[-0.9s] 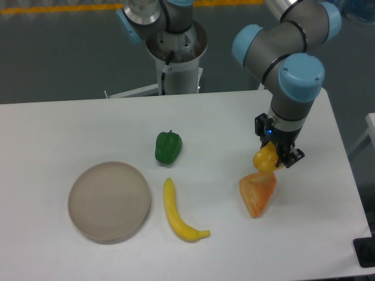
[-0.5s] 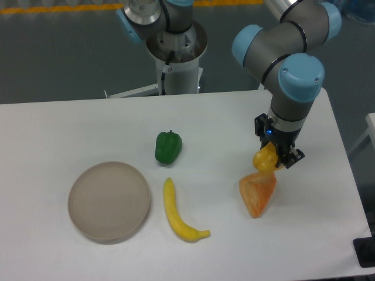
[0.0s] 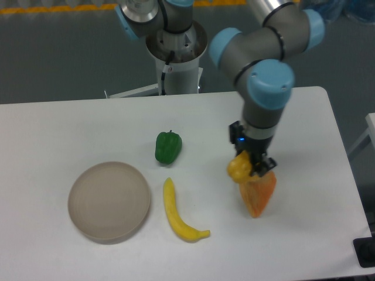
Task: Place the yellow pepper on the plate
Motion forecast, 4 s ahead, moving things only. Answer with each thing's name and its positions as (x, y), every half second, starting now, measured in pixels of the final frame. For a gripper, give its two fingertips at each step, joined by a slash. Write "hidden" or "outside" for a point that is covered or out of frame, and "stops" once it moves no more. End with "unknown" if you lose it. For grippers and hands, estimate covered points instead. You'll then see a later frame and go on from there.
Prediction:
yellow pepper: (242, 167) (183, 178) (133, 188) (115, 193) (110, 193) stops
gripper: (254, 170)/(246, 160) (182, 179)/(174, 170) (137, 189)/(130, 180) (114, 193)/(106, 180) (114, 203)/(98, 178) (143, 200)/(126, 175) (221, 183)/(198, 160) (265, 163)/(243, 139) (272, 167)/(251, 143)

